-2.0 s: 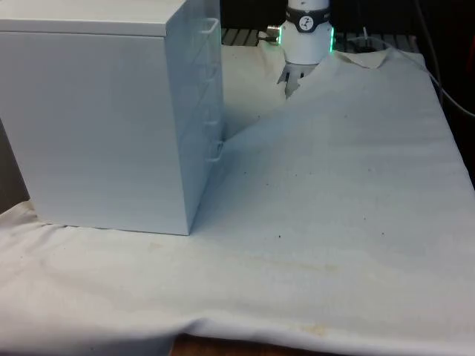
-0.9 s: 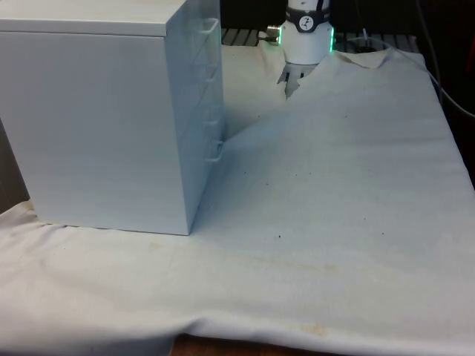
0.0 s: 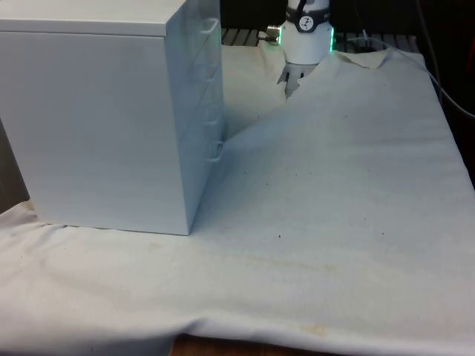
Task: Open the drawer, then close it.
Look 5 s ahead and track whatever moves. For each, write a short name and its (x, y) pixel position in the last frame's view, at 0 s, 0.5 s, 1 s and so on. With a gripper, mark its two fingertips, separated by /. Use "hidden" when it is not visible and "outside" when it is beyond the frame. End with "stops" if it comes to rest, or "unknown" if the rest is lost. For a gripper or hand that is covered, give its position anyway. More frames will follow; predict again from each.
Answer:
white metal drawer: (125, 30) (125, 30) (125, 30) (125, 30) (125, 30) (127, 30) (142, 29) (161, 29) (186, 31) (214, 34) (236, 37)
black robot gripper: (251, 0)/(298, 14) (237, 0)/(286, 24) (216, 10)/(268, 42) (212, 19)/(252, 47) (209, 29)/(236, 52) (213, 34)/(220, 44) (229, 31)/(232, 38) (247, 29)/(250, 37) (270, 33)/(273, 41) (296, 38)/(298, 47) (317, 42)/(319, 51)

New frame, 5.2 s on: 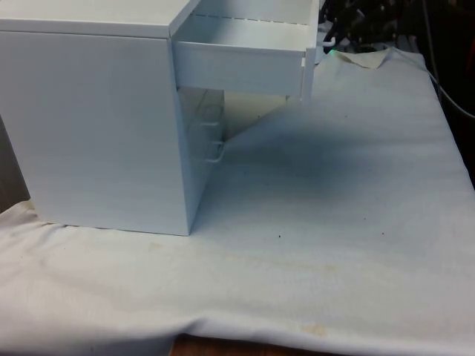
white metal drawer: (243, 39) (242, 39) (240, 45) (237, 50) (236, 53) stops
black robot gripper: (324, 43)/(326, 52) (323, 44)/(325, 53) (329, 38)/(347, 60) (335, 33)/(369, 67) (340, 40)/(383, 81) (341, 50)/(383, 90) (345, 60)/(373, 87) (342, 70)/(352, 81) (325, 71)/(329, 77) (312, 68)/(316, 73) (305, 59)/(309, 65)

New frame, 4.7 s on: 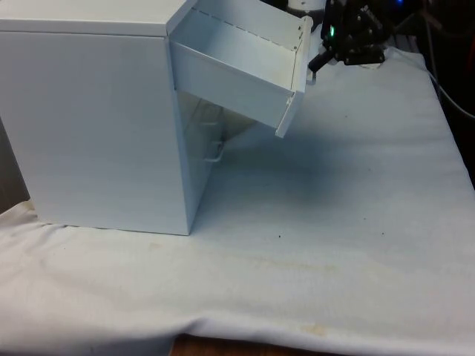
white metal drawer: (236, 53) (232, 50) (216, 44) (200, 39) (180, 35) (158, 32) (134, 30) (128, 30) stops
black robot gripper: (309, 66)/(313, 71) (303, 55)/(307, 61) (288, 44)/(291, 51) (271, 34)/(275, 41) (252, 27)/(256, 33) (232, 21)/(235, 27) (209, 17)/(214, 24) (201, 14)/(205, 20) (195, 16)/(200, 22) (195, 16)/(200, 22) outside

